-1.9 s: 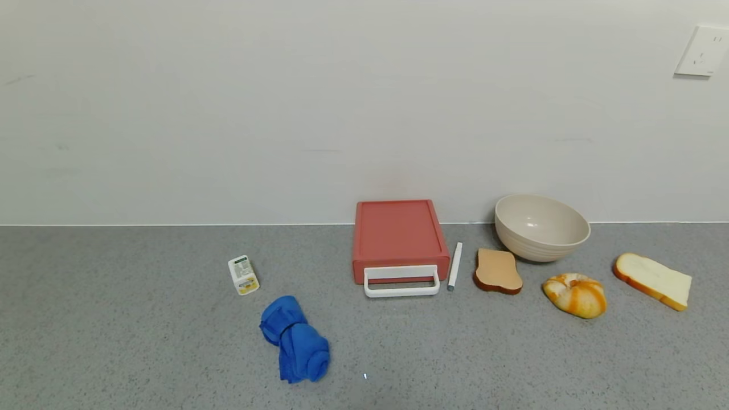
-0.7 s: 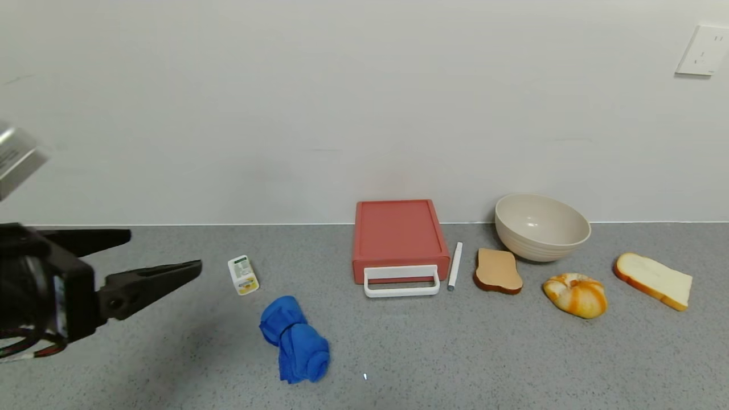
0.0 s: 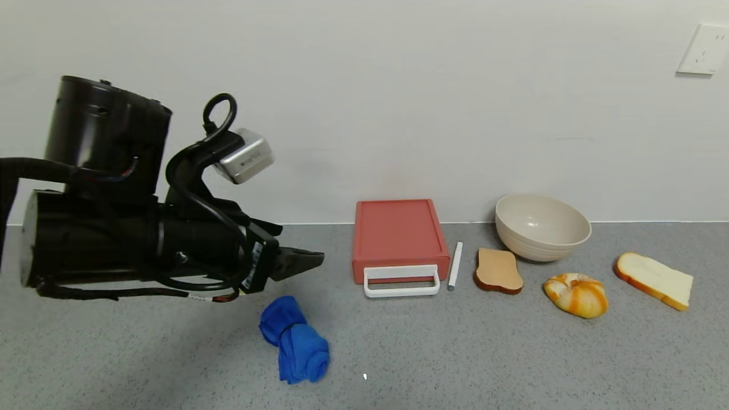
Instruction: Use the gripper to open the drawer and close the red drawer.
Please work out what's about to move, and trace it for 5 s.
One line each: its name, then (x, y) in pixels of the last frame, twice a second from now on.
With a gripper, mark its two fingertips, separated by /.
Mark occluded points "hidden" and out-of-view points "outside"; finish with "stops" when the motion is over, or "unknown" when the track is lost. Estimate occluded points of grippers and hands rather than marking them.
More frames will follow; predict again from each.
robot's left gripper: (286, 237)/(324, 263) (322, 257)/(325, 259) (335, 255)/(338, 257) (374, 263)/(376, 265) (406, 275)/(408, 277) (397, 290)/(399, 292) (387, 286)/(388, 288) (384, 288)/(386, 290) (383, 280)/(385, 282) stops

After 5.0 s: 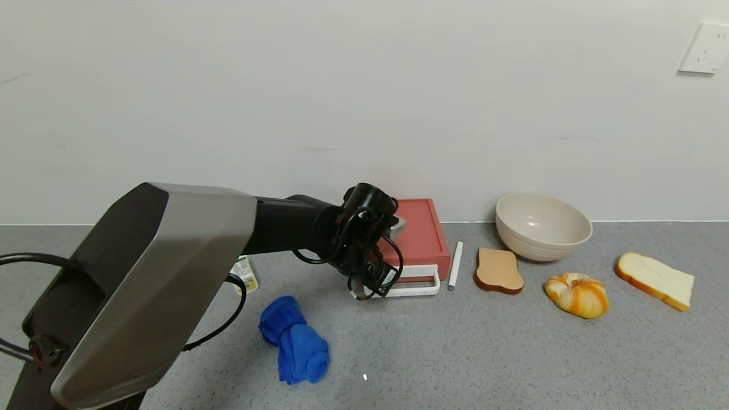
red drawer with white handle: (400, 248) (401, 254) (401, 259) (402, 265) (403, 270) (404, 276) (405, 283) (406, 292) (407, 299) (408, 306) (409, 314)
robot's left gripper: (381, 283)/(383, 284) (381, 289)/(383, 290) (380, 301)/(382, 302) (381, 315)/(383, 316) (379, 324)/(382, 325) (383, 329)/(385, 330) (383, 345)/(385, 346) (382, 356)/(385, 357) (382, 371)/(385, 372) (384, 381)/(387, 382) (379, 386)/(382, 387)

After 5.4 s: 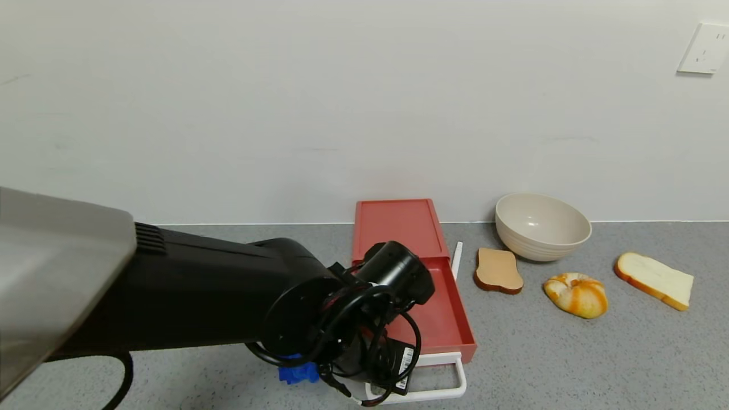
robot's left gripper: (381, 371)/(385, 373) (361, 339)/(364, 340) (326, 308)/(330, 309) (322, 280)/(325, 281) (319, 280)/(323, 280) (337, 291)/(341, 292) (366, 331)/(370, 331) (389, 365)/(393, 366) (396, 384)/(400, 384) (398, 387)/(401, 387) (397, 376)/(400, 376)

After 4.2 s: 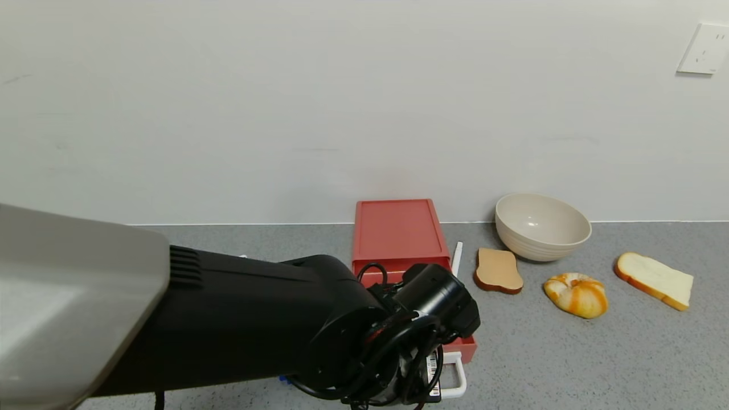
red drawer with white handle: (410, 321) (410, 320) (409, 319) (408, 314) (408, 309) (407, 305) (407, 305) (407, 305) (407, 305) (407, 304) (406, 295)
robot's left gripper: (397, 388)/(401, 388) (398, 384)/(401, 383) (396, 370)/(399, 370) (390, 354)/(394, 354) (391, 342)/(394, 342) (389, 351)/(393, 351) (396, 379)/(400, 379) (399, 409)/(403, 409) outside (408, 401)/(412, 401) (404, 384)/(407, 384)

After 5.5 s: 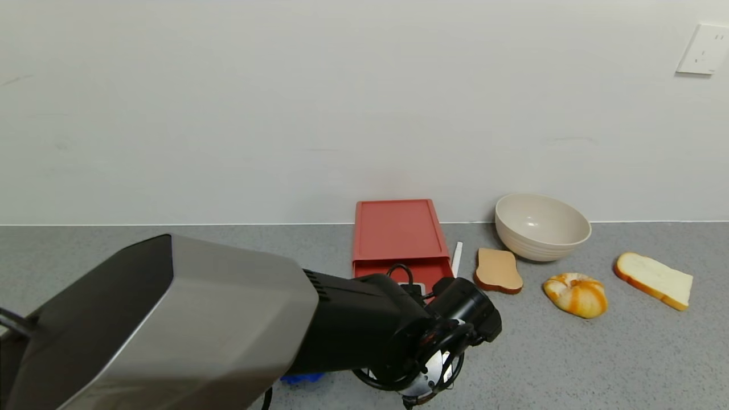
red drawer with white handle: (404, 286) (403, 276) (402, 266) (401, 258) (400, 251) stops
robot's left gripper: (404, 367)/(408, 367) (402, 350)/(405, 350) (400, 330)/(403, 330) (400, 313)/(403, 313) (398, 300)/(401, 301) (396, 292)/(398, 293) (395, 292)/(397, 292) (388, 282)/(391, 283) (382, 263)/(385, 263) (349, 254)/(377, 263) (325, 250)/(376, 266)

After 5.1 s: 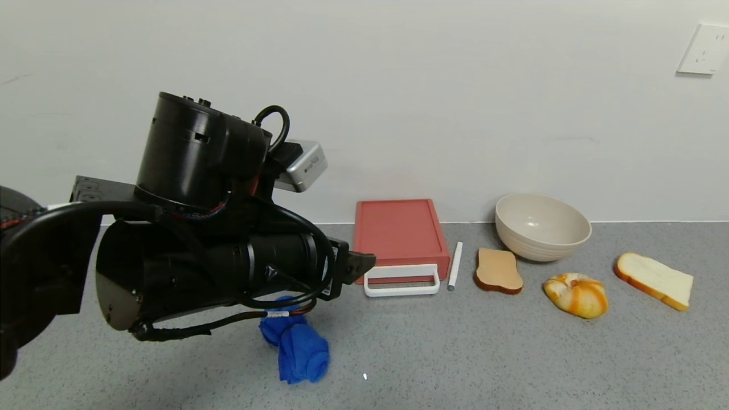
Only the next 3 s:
robot's left gripper: (322, 249)/(374, 265) (270, 251)/(331, 280) (160, 265)/(228, 300) (37, 288)/(117, 323) outside outside outside

